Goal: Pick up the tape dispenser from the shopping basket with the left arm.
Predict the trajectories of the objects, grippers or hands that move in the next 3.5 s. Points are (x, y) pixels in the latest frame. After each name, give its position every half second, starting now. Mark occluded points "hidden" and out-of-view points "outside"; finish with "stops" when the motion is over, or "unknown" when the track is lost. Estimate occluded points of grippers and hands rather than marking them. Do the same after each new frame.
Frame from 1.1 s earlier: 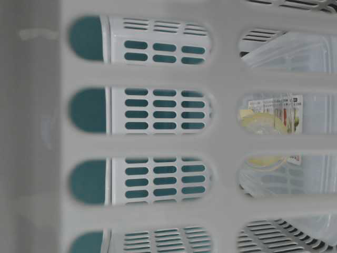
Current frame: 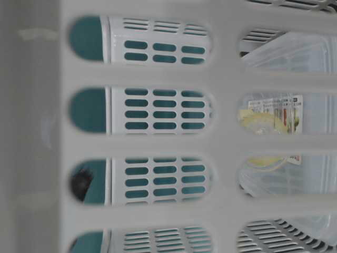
clear tape dispenser with yellow tape: (265, 132) (265, 132) (265, 132) hidden hidden hidden hidden (57, 126)

